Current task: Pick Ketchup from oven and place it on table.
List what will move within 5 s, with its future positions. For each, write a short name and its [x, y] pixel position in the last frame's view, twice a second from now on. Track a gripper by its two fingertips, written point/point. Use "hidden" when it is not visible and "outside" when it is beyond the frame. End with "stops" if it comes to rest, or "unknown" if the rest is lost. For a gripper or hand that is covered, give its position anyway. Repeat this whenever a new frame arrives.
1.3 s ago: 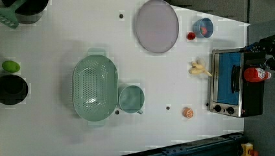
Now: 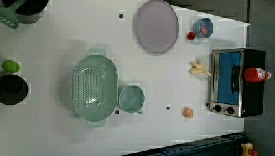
red ketchup bottle: [256, 75] [256, 75] [256, 75] [259, 76] [261, 77] [267, 77] [274, 73] [272, 60] [230, 65] [206, 76] [192, 82]
black robot gripper: outside outside [269, 67]/[268, 85] [268, 68]/[267, 85] [266, 70]/[265, 84] outside outside outside [219, 62]/[231, 70] [195, 74]/[206, 82] [195, 74]/[204, 84]

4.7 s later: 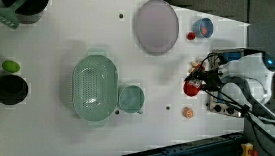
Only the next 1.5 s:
red ketchup bottle: [195, 81] [190, 82] [185, 84] [181, 85]
black robot gripper: [185, 80]/[195, 87] [204, 69]/[211, 81] [223, 58]/[227, 74] [240, 48]/[241, 69]

